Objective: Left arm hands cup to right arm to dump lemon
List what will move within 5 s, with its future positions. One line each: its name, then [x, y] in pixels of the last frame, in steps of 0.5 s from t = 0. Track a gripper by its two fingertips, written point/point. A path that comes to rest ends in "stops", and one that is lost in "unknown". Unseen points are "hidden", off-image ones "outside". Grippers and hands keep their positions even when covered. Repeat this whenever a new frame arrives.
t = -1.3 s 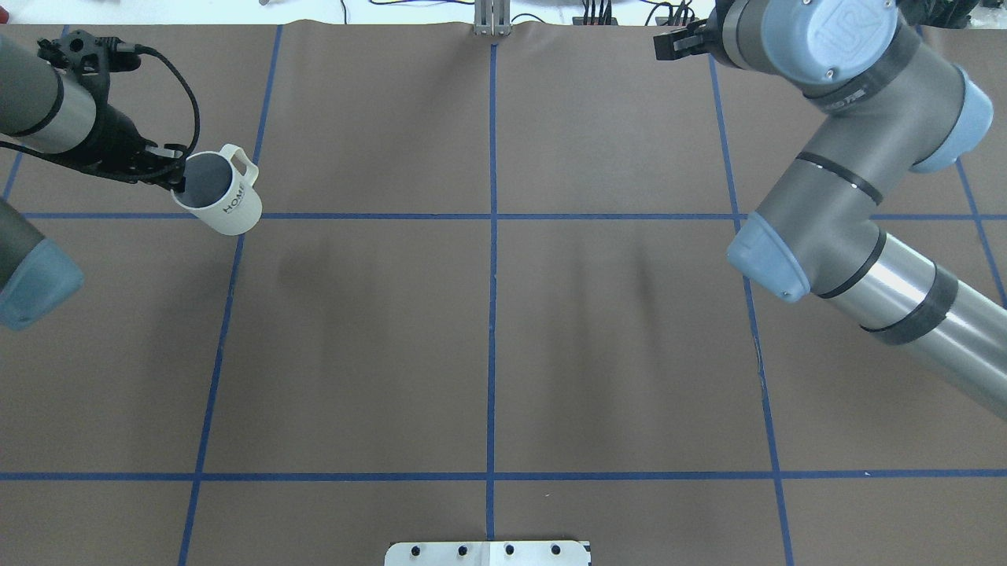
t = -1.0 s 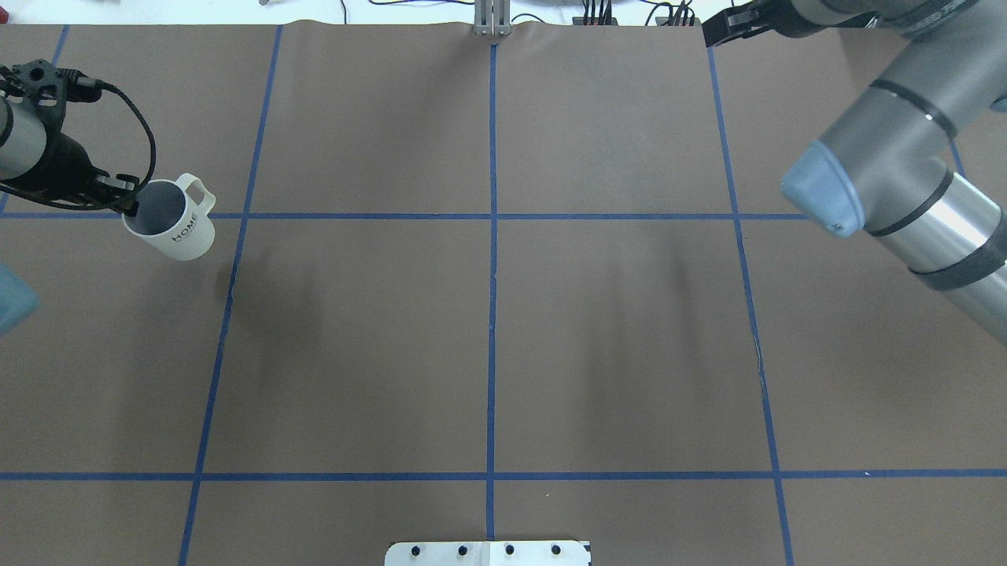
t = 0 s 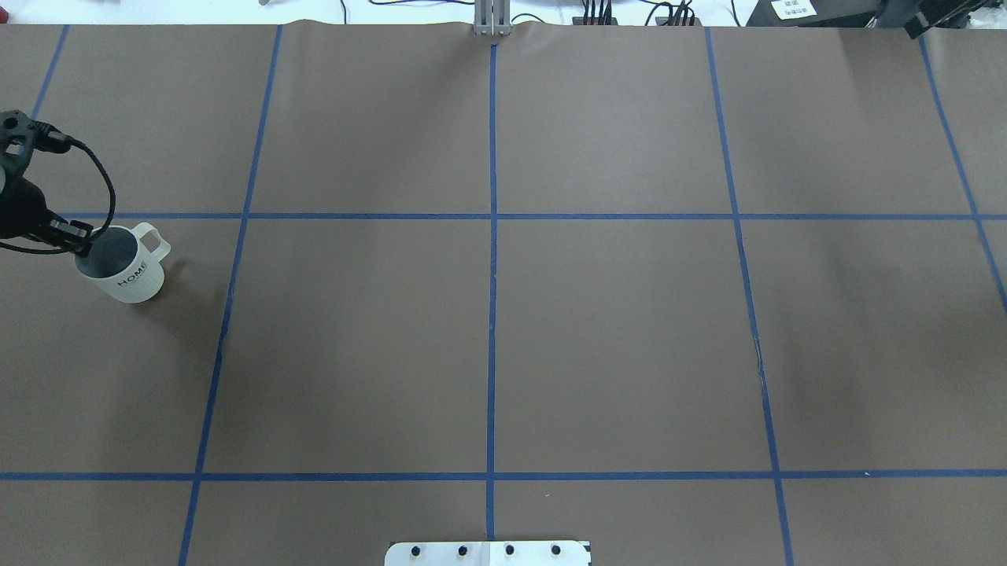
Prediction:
robot's left gripper: [83, 249]/[86, 250] [51, 235]/[94, 244] outside outside outside outside outside outside stops
robot's right gripper: [925, 43]/[981, 19] [964, 93]/outside [984, 138]/outside [1002, 168]/outside outside outside outside outside stops

